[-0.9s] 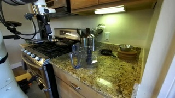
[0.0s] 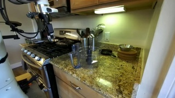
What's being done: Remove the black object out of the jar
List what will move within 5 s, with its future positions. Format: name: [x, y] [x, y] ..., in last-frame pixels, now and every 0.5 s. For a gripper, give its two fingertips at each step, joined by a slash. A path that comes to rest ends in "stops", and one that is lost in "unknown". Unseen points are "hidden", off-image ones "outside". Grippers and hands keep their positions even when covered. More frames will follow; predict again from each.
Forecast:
gripper: [53, 38]/[50, 35] [64, 36]/[59, 35] [73, 39]/[68, 38] [73, 39]/[68, 38] [80, 41]/[75, 39] [87, 45]/[82, 43] [90, 49]/[85, 46] [92, 52]/[87, 49] [92, 53]/[87, 50] [90, 53]/[88, 51] [90, 53]/[88, 51]

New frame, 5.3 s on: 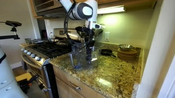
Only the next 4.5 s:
black food processor blade: [89, 55] [87, 47] [84, 40] [75, 39] [68, 43] [66, 49] [68, 54] [70, 56] stops
gripper: [90, 51]/[88, 49] [88, 43]/[86, 42] [86, 35]/[83, 34] [76, 32]/[74, 32] [67, 38]/[65, 37] [66, 45]/[65, 44] [68, 50]/[67, 49] [70, 53]/[68, 52] [71, 51]/[68, 48] [69, 45]/[67, 42]

